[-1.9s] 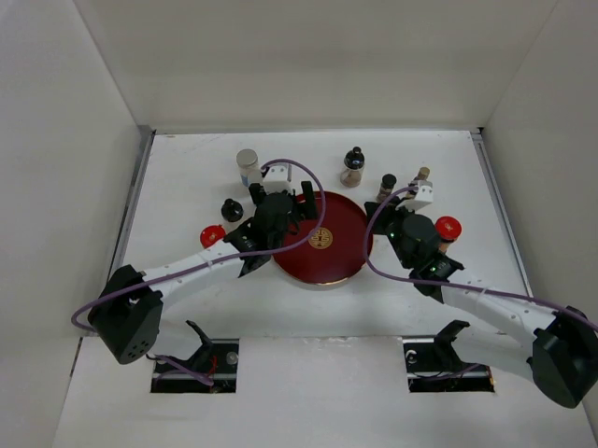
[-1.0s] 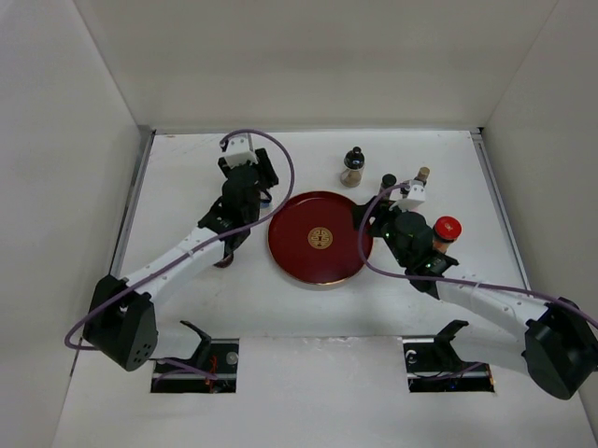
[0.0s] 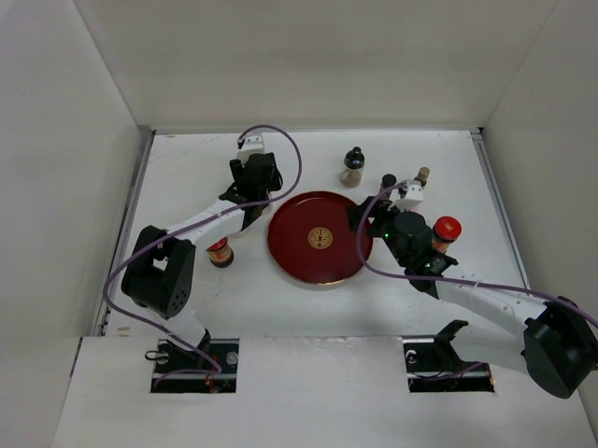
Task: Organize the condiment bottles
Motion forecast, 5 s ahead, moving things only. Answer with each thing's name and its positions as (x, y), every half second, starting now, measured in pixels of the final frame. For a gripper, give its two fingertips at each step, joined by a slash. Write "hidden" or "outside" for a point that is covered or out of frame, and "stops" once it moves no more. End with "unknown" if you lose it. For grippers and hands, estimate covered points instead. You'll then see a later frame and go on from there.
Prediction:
silver-lid blue-label shaker: (264, 192) hidden (309, 194) stops
black-capped bottle of tan spice: (352, 167) (352, 167) (352, 167) (352, 167) (352, 167) (352, 167) (353, 164) (353, 158) (338, 197) (336, 203) (336, 203)
robot's left gripper: (253, 178)/(270, 175) (281, 168)/(300, 167) (299, 185)/(317, 186) (296, 177)/(327, 177) (264, 181)/(296, 178) (280, 227)/(304, 227) (284, 225)/(307, 224) (283, 224)/(306, 224) (281, 224)/(303, 222) (279, 223)/(302, 221) (279, 218)/(291, 217)
robot's right gripper: (347, 207)/(373, 209) (348, 206)/(374, 208) (369, 197)/(393, 204) (367, 199)/(391, 205) (360, 194)/(374, 197) (343, 161)/(371, 164) (347, 158)/(367, 161) (347, 149)/(369, 151) (330, 190)/(351, 190) (326, 195)/(350, 195) (343, 188)/(368, 189)

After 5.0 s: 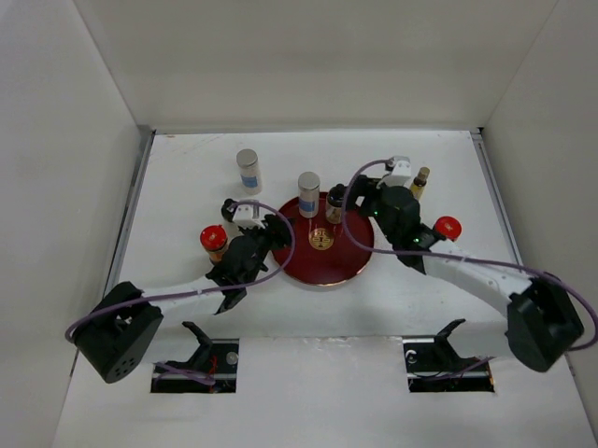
silver-lid blue-label shaker: (249, 171) hidden hidden hidden (249, 171) (249, 171) hidden (286, 203) (292, 216) stops
robot's left gripper: (279, 218)/(291, 217) (256, 159)/(284, 152) (236, 157)/(264, 150) (237, 157)/(261, 151) (233, 157)/(256, 151) (239, 159)/(255, 155) (243, 162)/(261, 158) (269, 178)/(289, 178) (283, 201)/(302, 202) (275, 196)/(306, 197) (210, 207)/(245, 196)
robot's right gripper: (343, 188)/(368, 189) (359, 201)/(375, 203) stops

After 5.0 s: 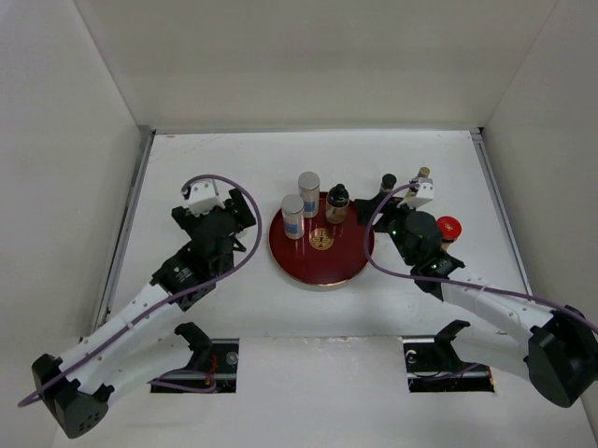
red-lid sauce jar: hidden hidden hidden hidden (253, 230) (282, 228) (303, 225) (321, 223) stops
robot's left gripper: (207, 210)/(241, 199) (194, 247)/(226, 233) (205, 245)/(232, 234) (209, 244)/(230, 236) (241, 225)/(265, 223) (309, 219)/(332, 224) (314, 207)/(336, 212) (313, 183)/(344, 188) (219, 195)/(250, 185) (219, 212)/(246, 203) (220, 211)/(242, 202)
robot's right gripper: (356, 200)/(379, 202) (354, 200)/(379, 202) (353, 202)/(378, 204) (353, 202)/(378, 204) (353, 202)/(378, 204) (365, 195)/(390, 200) (378, 192)/(401, 201) (377, 193)/(401, 201) (373, 196)/(397, 204) (369, 198)/(393, 205) (369, 199)/(393, 205)

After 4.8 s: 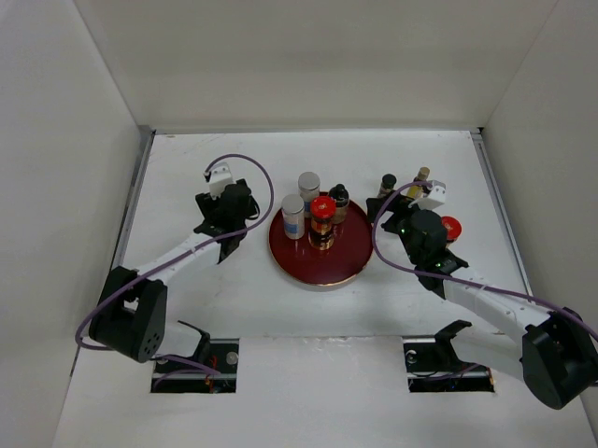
red-lid sauce jar: (442, 237) (442, 237) (442, 237) (442, 237) (442, 237) (442, 237) (442, 237) (442, 237) (442, 237) (439, 234) (399, 222)
robot's left gripper: (219, 209)/(242, 200) (223, 212)/(240, 206) (244, 219)/(264, 217) (282, 233)/(300, 235) (277, 228)/(307, 231) (265, 215)/(297, 218) (251, 228)/(280, 227) (254, 228)/(282, 227) (256, 229)/(283, 227) (257, 229)/(283, 228) (253, 227)/(279, 225)
robot's right gripper: (369, 199)/(393, 206) (369, 199)/(393, 206) (368, 199)/(392, 206) (367, 199)/(391, 206) (372, 201)/(385, 205) (380, 201)/(394, 205) (426, 202)/(456, 218) (432, 218)/(462, 235) (432, 225)/(455, 238) (439, 228)/(461, 241) (395, 204)/(422, 208)

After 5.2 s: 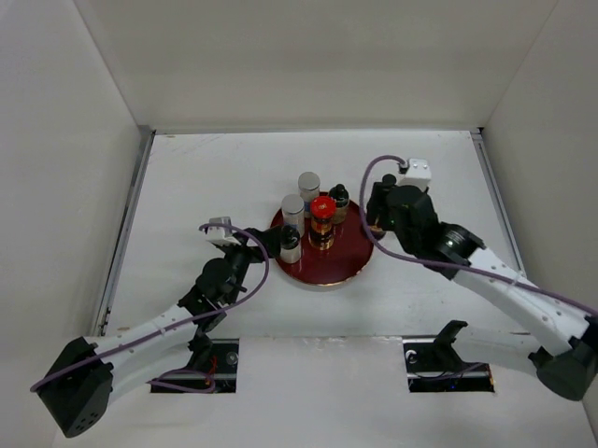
red-lid sauce jar: (381, 217) (356, 212) stops
pink-capped spice jar: hidden (404, 218) (404, 218) (404, 218) (404, 218) (384, 217) (336, 244) (315, 252) stops
robot's right gripper: (369, 203)/(396, 204) (344, 201)/(368, 201) (349, 203)/(372, 204) (386, 179)/(396, 182) (398, 204)/(422, 212) (392, 203)/(409, 207) (333, 233)/(349, 230) (300, 241)/(325, 233) (369, 179)/(389, 183) (376, 177)/(399, 181) (383, 177)/(396, 179)

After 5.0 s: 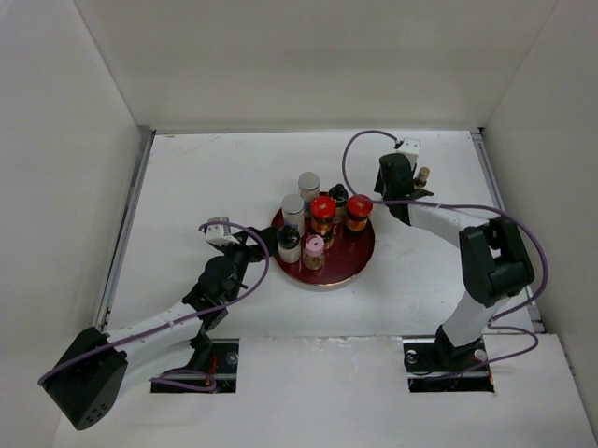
slim yellow-label bottle: (417, 187) (417, 187) (417, 187) (417, 187) hidden (417, 187) (417, 187) (397, 209) (364, 240) (353, 250) (352, 251)
robot's left gripper: (250, 229)/(274, 224) (249, 228)/(273, 223) (248, 227)/(272, 222) (248, 228)/(273, 223) (248, 227)/(272, 222) (248, 228)/(272, 223) (249, 229)/(273, 224) (248, 229)/(273, 224) (242, 231)/(268, 224) (231, 230)/(259, 218) (221, 226)/(248, 210)
robot's right gripper: (384, 179)/(398, 181) (370, 210)/(385, 211) (334, 231)/(348, 230) (326, 229)/(350, 226) (407, 177)/(423, 183) (418, 166)/(435, 173) (420, 167)/(430, 170) (399, 192)/(410, 194) (361, 231)/(371, 230) (345, 237)/(366, 234) (378, 200)/(409, 206)

